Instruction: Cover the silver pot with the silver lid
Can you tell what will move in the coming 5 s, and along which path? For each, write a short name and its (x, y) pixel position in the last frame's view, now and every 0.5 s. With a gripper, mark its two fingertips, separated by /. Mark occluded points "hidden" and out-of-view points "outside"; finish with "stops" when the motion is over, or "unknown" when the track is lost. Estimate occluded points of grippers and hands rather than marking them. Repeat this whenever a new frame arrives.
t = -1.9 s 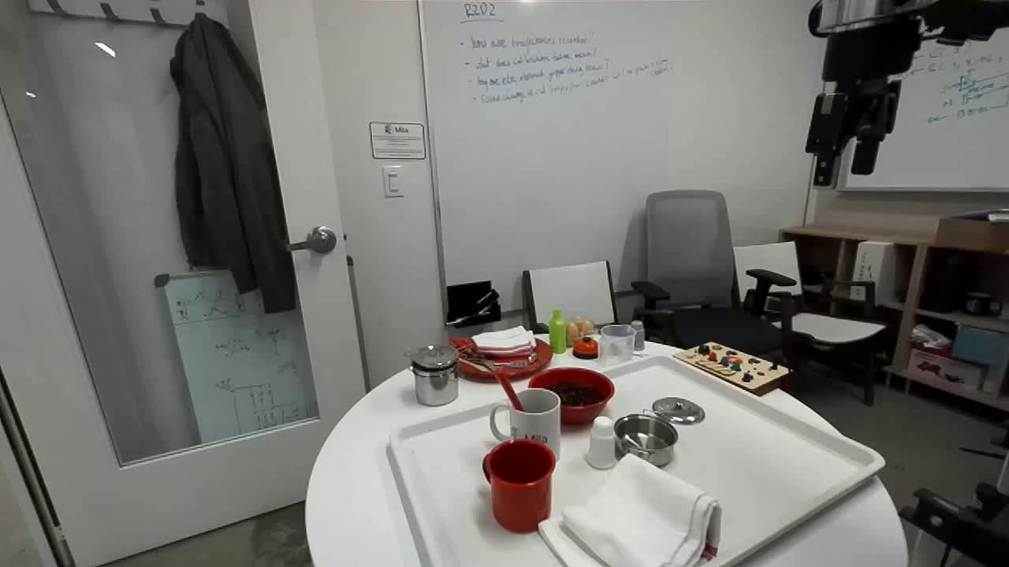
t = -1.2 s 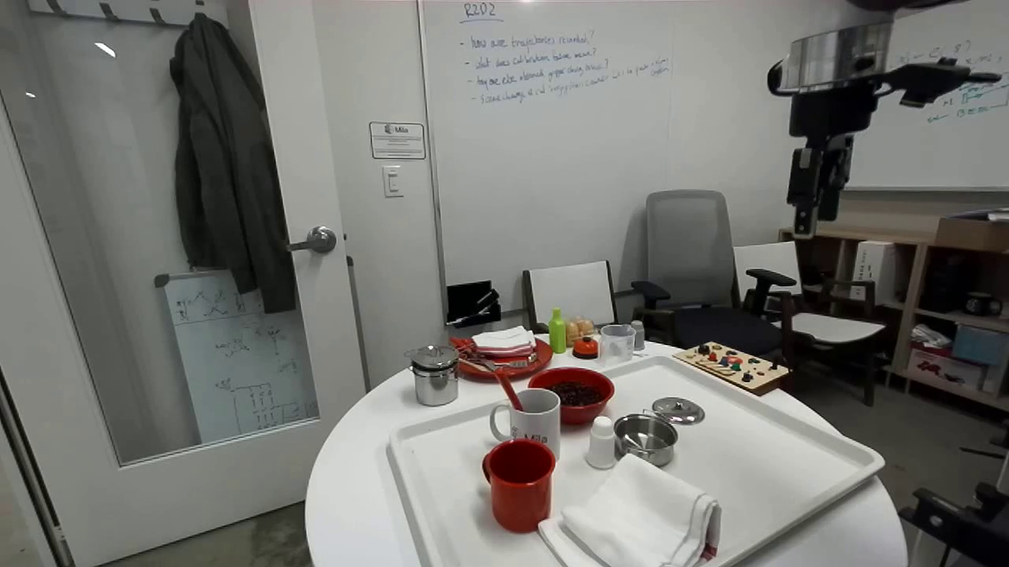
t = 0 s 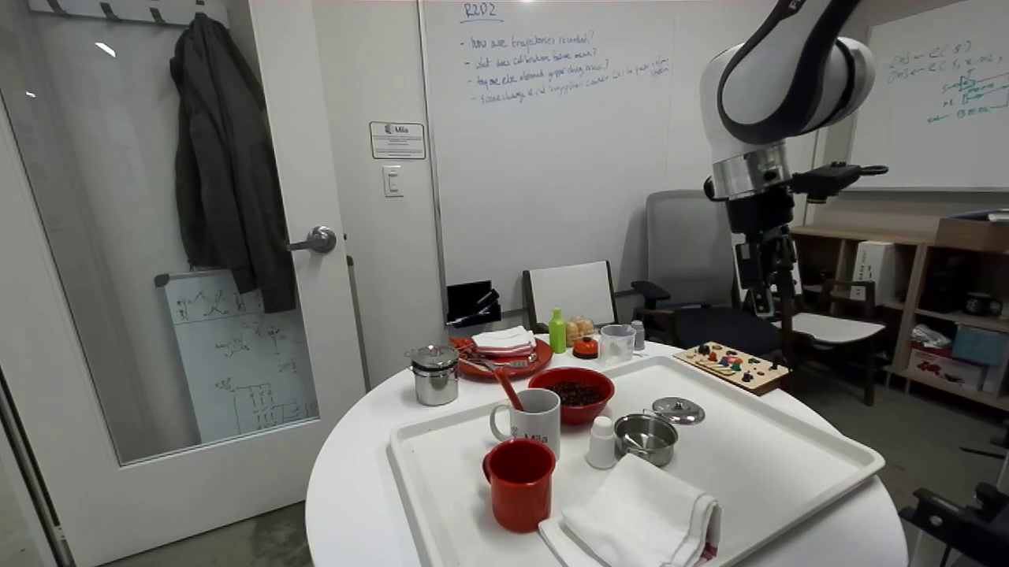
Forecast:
gripper: (784, 298)/(765, 317) (752, 331)/(731, 351) (732, 341)/(707, 358) (730, 343)/(705, 360) (715, 366)/(690, 384) (702, 381)/(677, 397) (691, 386)/(665, 402) (688, 387)/(662, 403) (691, 392)/(665, 408) (692, 400)/(671, 411) (685, 405)/(680, 408)

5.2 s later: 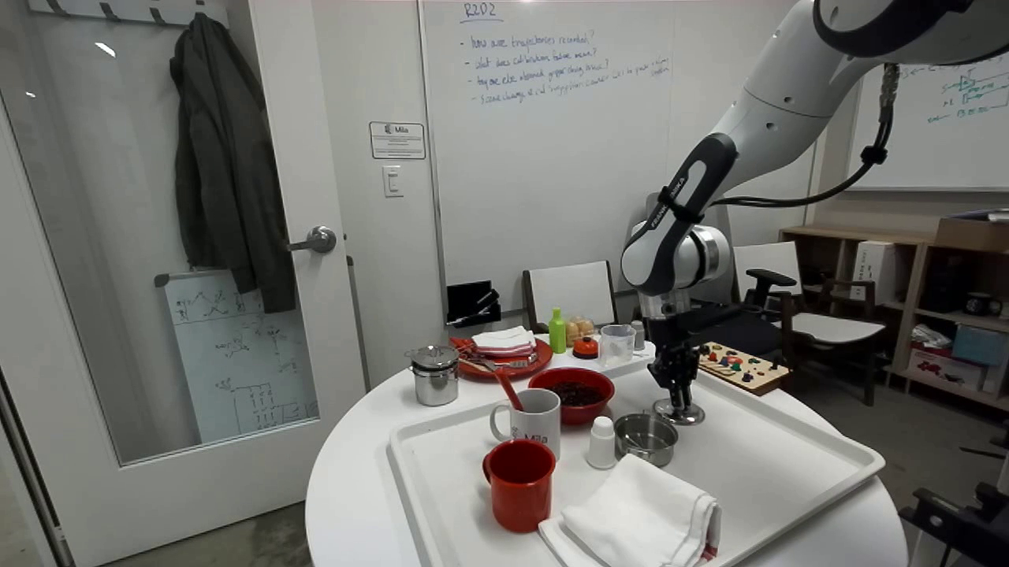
silver lid: (679, 411) (677, 407) (671, 393) (665, 386) (660, 390) (655, 395) (651, 409) (647, 424) stops
gripper: (686, 406)/(681, 409) (685, 404)/(680, 407) (678, 385)/(673, 388) (673, 380)/(669, 384) (675, 382)/(671, 386) (663, 387)/(660, 391) (649, 401)/(646, 405) (652, 416)/(649, 421) stops

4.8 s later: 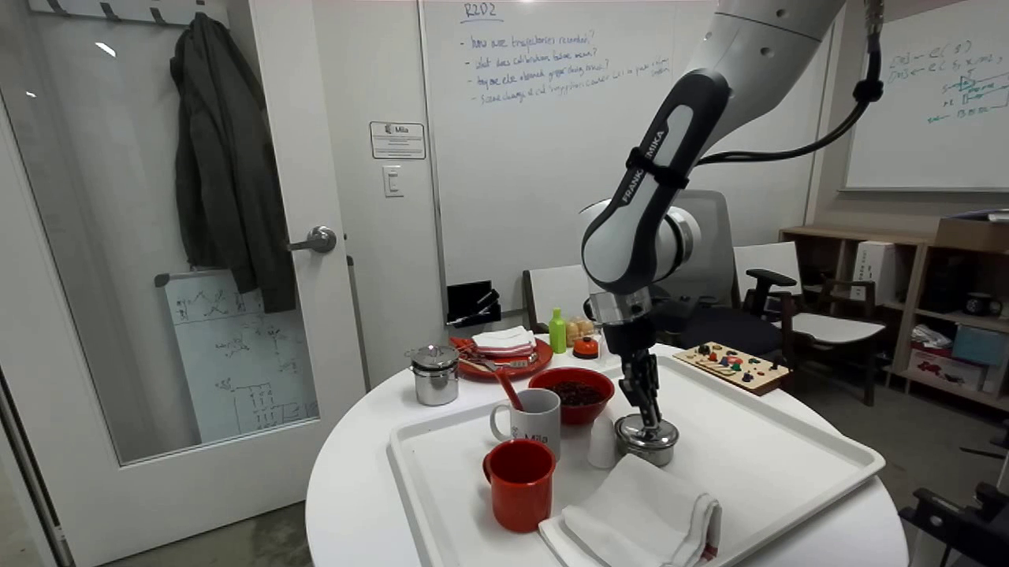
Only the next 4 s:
gripper: (654, 422)/(651, 427) (651, 419)/(648, 425) (653, 407)/(641, 426) (652, 403)/(638, 426) (650, 407)/(636, 431) (650, 415)/(636, 439) (650, 422)/(636, 447) (649, 420)/(635, 444) (646, 411)/(632, 434)

